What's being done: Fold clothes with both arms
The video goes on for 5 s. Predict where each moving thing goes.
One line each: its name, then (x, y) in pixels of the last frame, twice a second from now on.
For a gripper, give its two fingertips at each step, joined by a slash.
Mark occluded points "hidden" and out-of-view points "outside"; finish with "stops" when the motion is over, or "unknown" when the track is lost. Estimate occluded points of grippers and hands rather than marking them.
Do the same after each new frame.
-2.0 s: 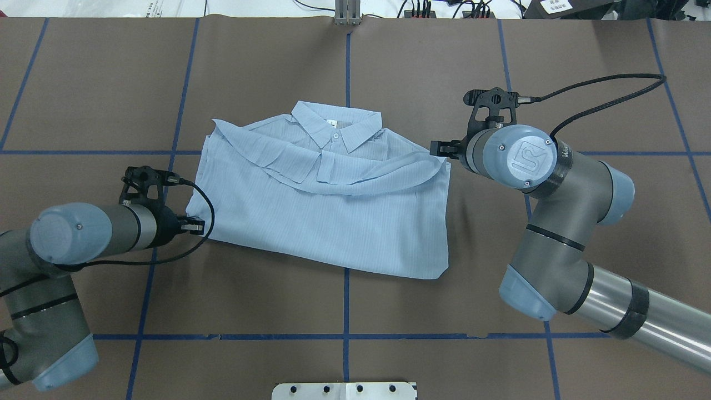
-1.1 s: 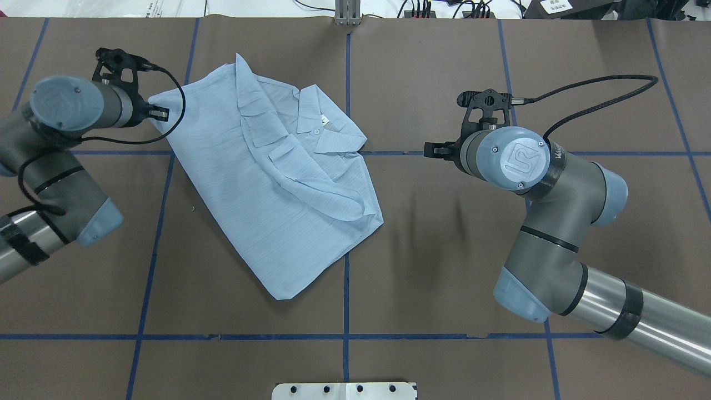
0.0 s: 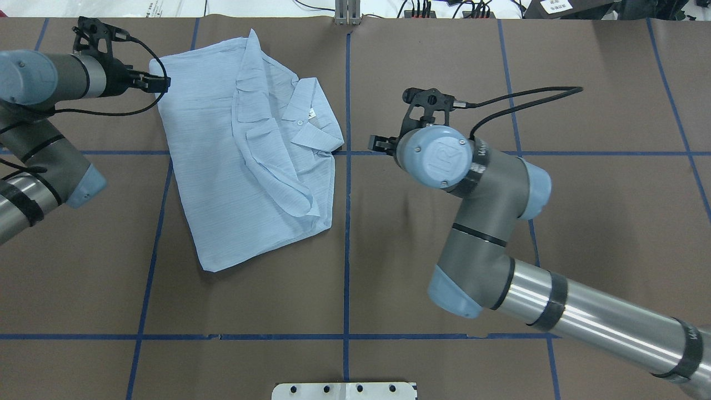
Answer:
light blue shirt: (244, 151) (244, 151) (244, 151) (244, 151) (244, 151) (244, 151) (246, 152) (288, 167) (332, 178) (347, 182) (350, 182)
robot's right gripper: (384, 145)/(425, 153) (336, 141)/(372, 156) (314, 134)/(339, 146) (318, 131)/(338, 141) (325, 133)/(346, 143) (333, 136)/(338, 138) (333, 137)/(333, 137) (378, 157)/(379, 157) (427, 176)/(428, 176) (443, 181)/(446, 182) (419, 171)/(453, 177)

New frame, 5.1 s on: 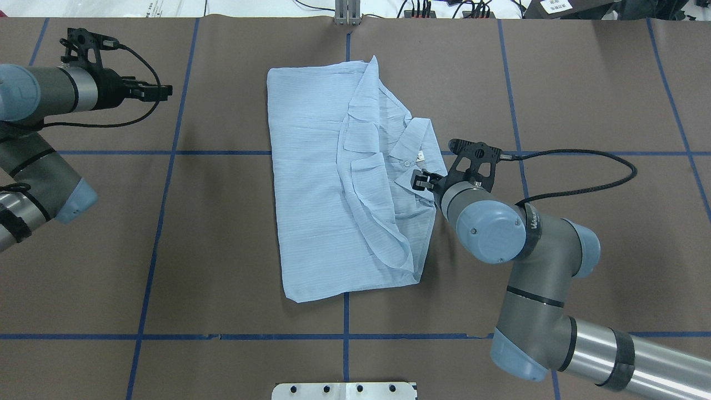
robot's left gripper: (138, 81)/(172, 90) (138, 82)/(172, 91) (139, 83)/(172, 92) (139, 83)/(172, 92) (139, 83)/(172, 92) (139, 83)/(173, 92) (139, 84)/(173, 93) (139, 84)/(173, 93) (147, 87)/(180, 96) (169, 107)/(203, 115) (233, 186)/(270, 185)
robot's right gripper: (411, 166)/(451, 172) (378, 165)/(422, 165) (345, 174)/(385, 166) (332, 189)/(369, 179) (342, 199)/(377, 188) (354, 199)/(388, 187) (409, 180)/(442, 163) (489, 166)/(527, 144) (465, 158)/(507, 141) (446, 161)/(492, 152) (442, 167)/(485, 173)

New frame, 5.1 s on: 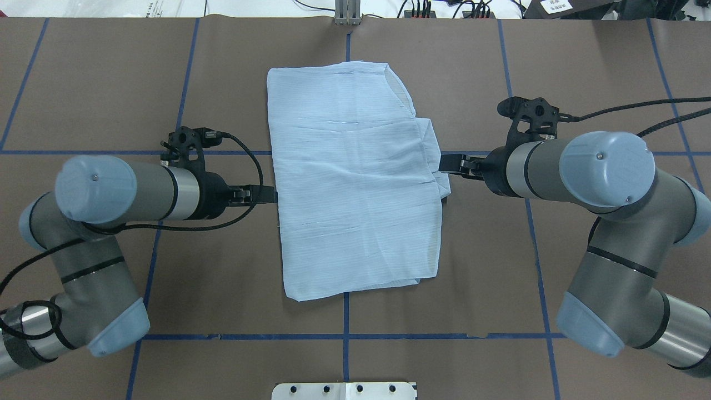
robot's left gripper: (240, 201)/(277, 199) (260, 256)/(300, 252) (268, 280)/(303, 277) (284, 286)/(301, 285) (286, 293)/(303, 292) (286, 295)/(303, 294) (286, 295)/(302, 295) (286, 295)/(302, 295) (288, 295)/(303, 295) (298, 294)/(298, 294) (298, 289)/(299, 289)
robot's right gripper: (444, 168)/(486, 177) (444, 175)/(484, 186) (442, 179)/(483, 189) (441, 181)/(482, 191) (441, 182)/(482, 191) (440, 183)/(481, 192) (439, 184)/(480, 193) (439, 185)/(479, 194) (438, 185)/(479, 194) (437, 185)/(478, 194) (431, 186)/(471, 197)

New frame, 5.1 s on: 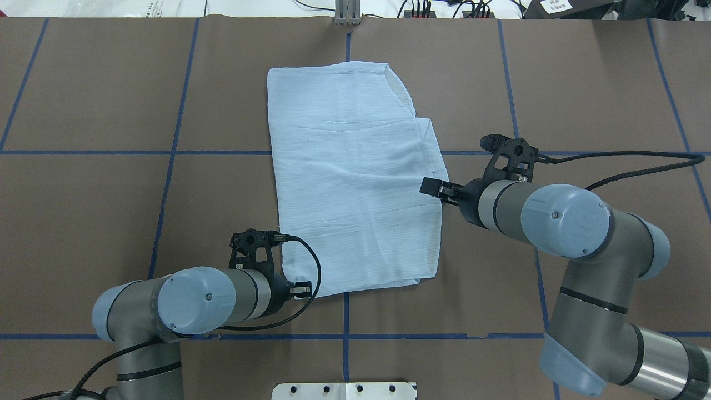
light blue shirt: (352, 181) (352, 181) (352, 181) (352, 181) (352, 181) (352, 181) (355, 191) (364, 222) (360, 236) (355, 223) (354, 210)
robot's left gripper: (298, 288)/(299, 288) (299, 288)/(299, 288) (299, 288)/(299, 288) (299, 289)/(300, 289) (299, 289)/(300, 289) (300, 289)/(300, 289) (304, 288)/(304, 288) (292, 302)/(293, 302) (280, 296)/(281, 296) (273, 224)/(274, 224) (291, 162)/(291, 162)
robot's right gripper: (427, 188)/(467, 202) (412, 216)/(448, 238) (398, 255)/(432, 280) (389, 263)/(421, 289) (390, 260)/(411, 280) (399, 267)/(402, 269) (403, 262)/(404, 262) (416, 290)/(416, 291) (407, 288)/(407, 288) (397, 226)/(398, 226) (391, 173)/(392, 173)

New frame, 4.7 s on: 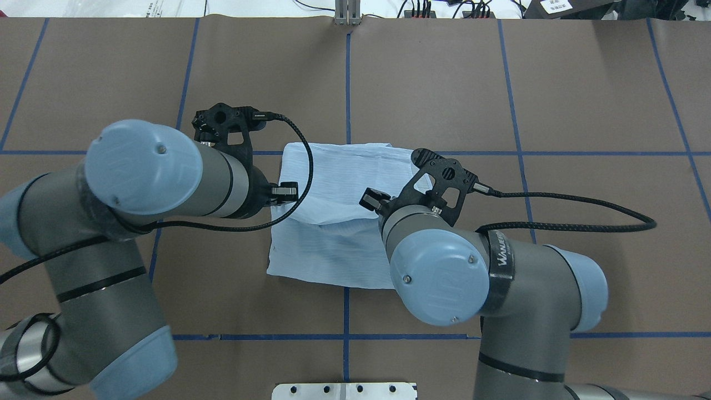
light blue shirt: (354, 216) (354, 207) (353, 201) stops
robot's left gripper: (278, 197)/(279, 197) (294, 147)/(295, 147) (297, 134)/(297, 134) (296, 134)/(296, 134) (277, 133)/(306, 134) (278, 150)/(317, 152) (297, 140)/(335, 143) (273, 109)/(310, 113) (260, 97)/(299, 103) (246, 107)/(287, 114) (248, 106)/(289, 113)
robot's right gripper: (393, 202)/(394, 202) (385, 159)/(386, 160) (376, 142)/(376, 142) (377, 142)/(378, 143) (366, 132)/(391, 142) (387, 130)/(428, 140) (392, 130)/(434, 139) (394, 132)/(436, 141) (391, 141)/(433, 150) (401, 182)/(442, 191) (400, 215)/(441, 226)

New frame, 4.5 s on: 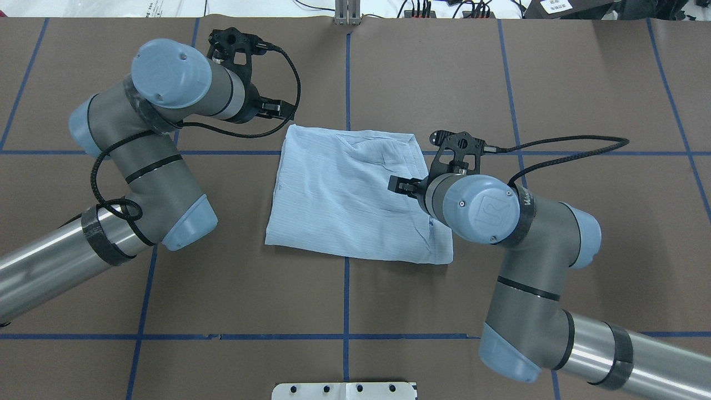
robot's left gripper: (246, 108)/(287, 115) (248, 106)/(289, 113) (249, 105)/(291, 112) (248, 106)/(290, 114) (248, 107)/(289, 114) (248, 108)/(290, 115) (237, 116)/(279, 124) (194, 131)/(237, 145) (94, 122)/(138, 145) outside outside
robot's right gripper: (401, 185)/(443, 194) (399, 216)/(440, 228) (398, 231)/(438, 242) (403, 243)/(443, 252) (399, 246)/(439, 256) (402, 229)/(444, 237) (451, 181)/(496, 182) (595, 146)/(641, 135) outside outside outside

